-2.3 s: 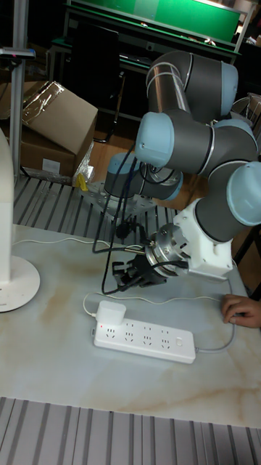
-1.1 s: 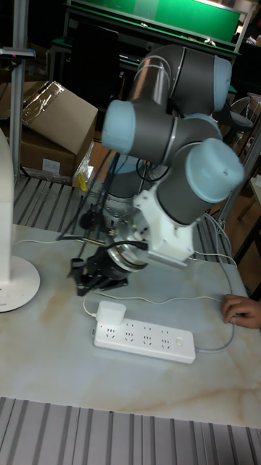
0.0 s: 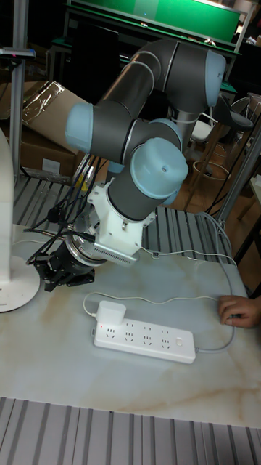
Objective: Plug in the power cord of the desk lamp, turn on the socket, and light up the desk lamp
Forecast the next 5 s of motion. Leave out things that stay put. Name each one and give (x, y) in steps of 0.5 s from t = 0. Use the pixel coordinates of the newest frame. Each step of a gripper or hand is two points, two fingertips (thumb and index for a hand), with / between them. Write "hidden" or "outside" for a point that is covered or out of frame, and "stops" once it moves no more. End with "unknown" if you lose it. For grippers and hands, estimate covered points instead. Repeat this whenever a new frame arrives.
white desk lamp: (5, 212) (5, 212) (5, 212) (5, 212) (5, 212) (5, 212) (5, 201) (9, 188) (14, 178) (20, 168) (20, 168)
black robot gripper: (46, 289)/(50, 291) (35, 286)/(39, 289) (24, 284)/(28, 286) (16, 283)/(19, 286) (10, 285)/(13, 287) (4, 287)/(8, 289) (1, 290)/(3, 293) (0, 292)/(1, 295) stops
human hand: (227, 322)/(222, 323) (157, 307)/(151, 306) (88, 292)/(80, 288) (41, 281)/(33, 275) (30, 275)/(21, 268) (19, 270)/(10, 260) (11, 267)/(3, 256) (9, 266)/(2, 255) (8, 266)/(2, 255) (8, 266)/(2, 254) (18, 269)/(10, 261)

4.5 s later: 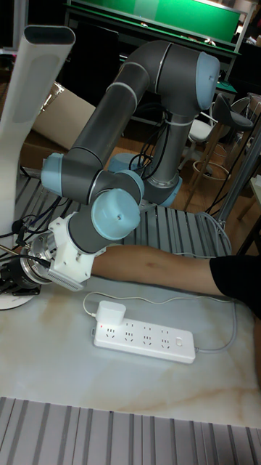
black robot gripper: (0, 293)/(1, 295) (0, 293)/(1, 295) (3, 291)/(4, 294) (9, 289)/(11, 291) (15, 286)/(18, 288) (43, 276)/(46, 278) (62, 278)/(66, 280) (79, 284)/(83, 285) (96, 289)/(100, 291) (96, 304)/(100, 305) (95, 318)/(100, 319)
human hand: (8, 266)/(2, 254) (18, 269)/(10, 261) (38, 274)/(29, 268) (75, 278)/(66, 275) (112, 283)/(103, 282) (138, 281)/(130, 281) (148, 281)/(140, 282) (152, 282)/(145, 284) (157, 284)/(151, 285) stops

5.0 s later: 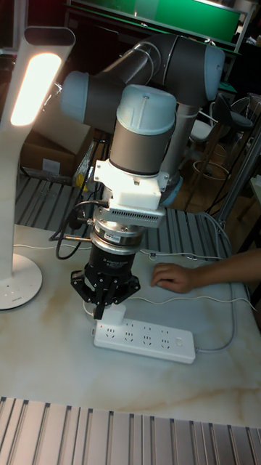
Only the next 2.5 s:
black robot gripper: (95, 318)/(100, 319) (116, 311)/(121, 312) (137, 304)/(142, 305) (152, 304)/(156, 305) (166, 303)/(170, 304) (174, 303)/(179, 304)
human hand: (157, 284)/(152, 285) (206, 315)/(200, 316) (254, 346)/(248, 347) (256, 347)/(251, 348) (258, 349)/(253, 348) (259, 350)/(254, 349)

